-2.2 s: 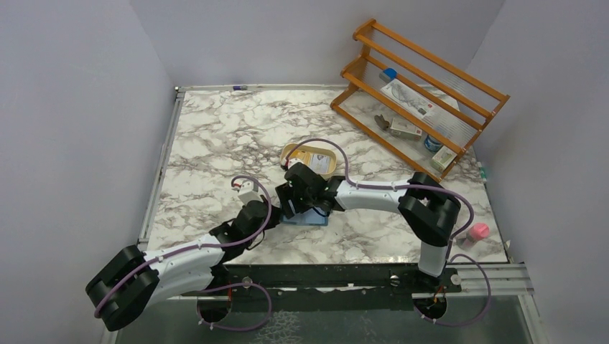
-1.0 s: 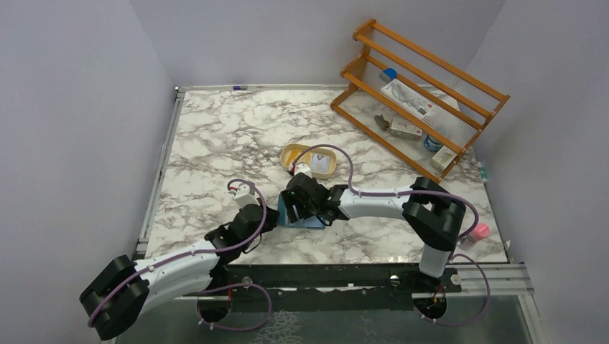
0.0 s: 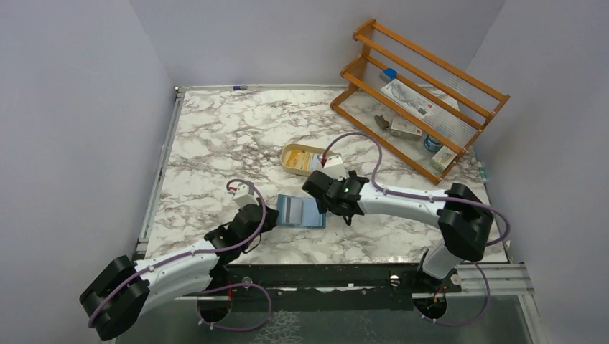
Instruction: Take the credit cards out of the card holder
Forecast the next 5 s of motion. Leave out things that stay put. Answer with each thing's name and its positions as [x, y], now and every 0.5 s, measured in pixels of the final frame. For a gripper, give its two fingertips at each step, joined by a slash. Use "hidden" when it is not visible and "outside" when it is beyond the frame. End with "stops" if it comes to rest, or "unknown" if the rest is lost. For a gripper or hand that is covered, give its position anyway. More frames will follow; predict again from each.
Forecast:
robot's right gripper: [327, 202]/[352, 196] [296, 209]/[317, 201] [288, 218]/[304, 214] [282, 219]/[297, 217] [281, 216]/[293, 217] [284, 217]/[292, 218] [283, 214]/[289, 220] [279, 211]/[289, 220] [275, 210]/[285, 218] [282, 213]/[289, 217] [289, 217]/[296, 222]

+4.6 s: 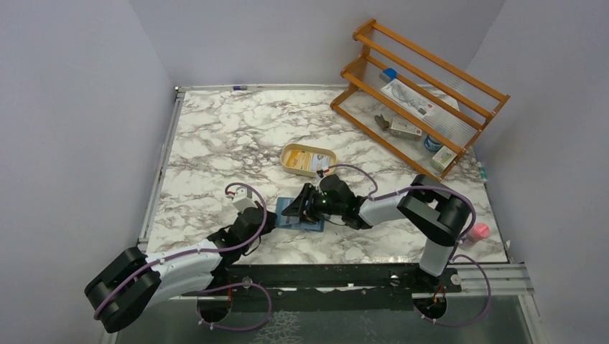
grey credit card with black stripe: [294, 213] [299, 213] [305, 214] [308, 215] [313, 214] [322, 200] [324, 170] [323, 155] [323, 157] stops
robot's right gripper: [283, 213]/[289, 218] [289, 217]/[296, 221] [296, 218]/[301, 221] [304, 222]/[306, 223] [312, 223]/[312, 223] [319, 208]/[319, 208] [323, 179]/[323, 179] [320, 162]/[320, 162] [318, 165]/[318, 165] [321, 166]/[321, 166] [323, 165]/[325, 165]

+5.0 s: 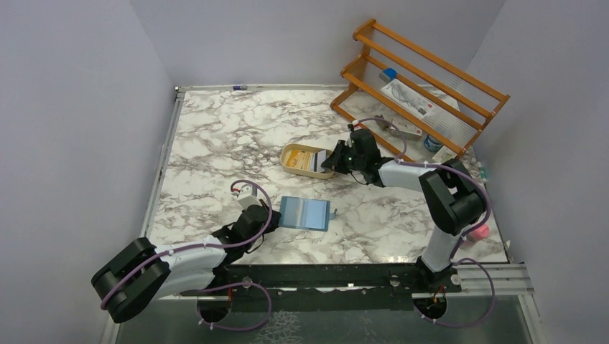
blue card holder: [304, 214] [305, 214] [304, 214] [307, 212] [315, 215] [320, 219] [320, 219] [317, 219] [316, 220] [317, 224] [318, 225]
robot's left gripper: [280, 213]/[280, 213] [280, 213]/[280, 213] [280, 213]/[280, 213] [280, 210]/[280, 210] [293, 210]/[293, 210] [299, 212]/[299, 212] [298, 213]/[298, 213] [295, 215]/[295, 215] stops
robot's right gripper: [323, 165]/[324, 165] [327, 159]/[329, 160] [331, 146]/[343, 147] [333, 155]/[346, 156] [306, 201]/[320, 199] [300, 208]/[315, 205] [300, 208]/[317, 205] [300, 211]/[316, 209] [297, 211]/[314, 207] [301, 213]/[318, 208] [318, 219]/[336, 213]

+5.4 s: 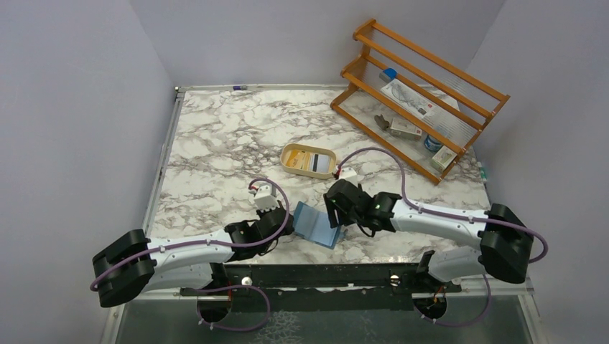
blue card holder: [318, 225] [316, 225] [315, 226] [315, 226] [322, 230] [330, 233] [329, 231] [331, 230] [330, 230] [326, 231] [324, 231]
robot's left gripper: [292, 216]/[292, 216] [289, 219]/[289, 219] [289, 218]/[289, 218] [289, 218]/[289, 218] [286, 219]/[286, 219] [286, 217]/[286, 217] [302, 225]/[307, 225] [304, 223]/[314, 221] [311, 223]/[316, 221] [307, 231]/[307, 231] [303, 231]/[303, 231]
robot's right gripper: [330, 217]/[349, 211] [328, 203]/[347, 198] [303, 213]/[321, 205] [292, 220]/[310, 211] [298, 224]/[316, 215] [319, 228]/[338, 219] [312, 229]/[331, 220] [313, 230]/[332, 221] [315, 230]/[333, 222] [309, 232]/[327, 223] [309, 232]/[327, 224]

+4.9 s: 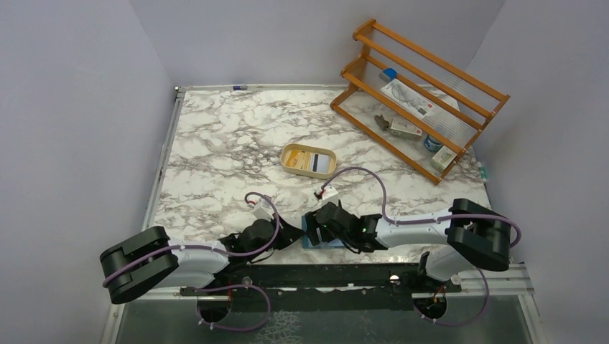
blue card holder: [324, 231] [320, 231] [312, 228] [312, 227] [311, 226] [310, 226] [307, 226] [304, 222] stops
robot's left gripper: [304, 231]/[304, 231] [299, 225]/[299, 225] [288, 226]/[288, 226] [289, 224]/[289, 224] [290, 221]/[290, 221] [288, 223]/[288, 223] [283, 223]/[283, 223] [284, 218]/[284, 218] stops
robot's right gripper: [308, 232]/[326, 224] [318, 231]/[338, 223] [334, 225]/[354, 217] [315, 215]/[336, 206] [291, 216]/[311, 206] [290, 220]/[309, 210] [293, 223]/[312, 213] [315, 224]/[335, 214] [326, 225]/[347, 216] [300, 225]/[319, 212] [296, 237]/[312, 221]

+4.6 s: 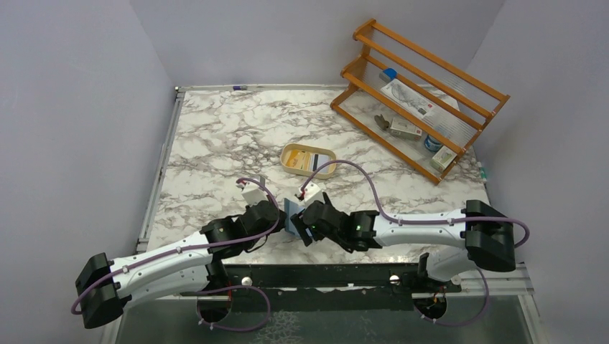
robot's right gripper: [299, 229]/[316, 215] [295, 238]/[312, 222] [296, 229]/[315, 216] [299, 237]/[316, 222] [294, 236]/[311, 221] [293, 233]/[310, 218] [295, 232]/[311, 216] [293, 233]/[309, 216] [294, 226]/[311, 210] [295, 217]/[313, 203] [292, 219]/[306, 208]

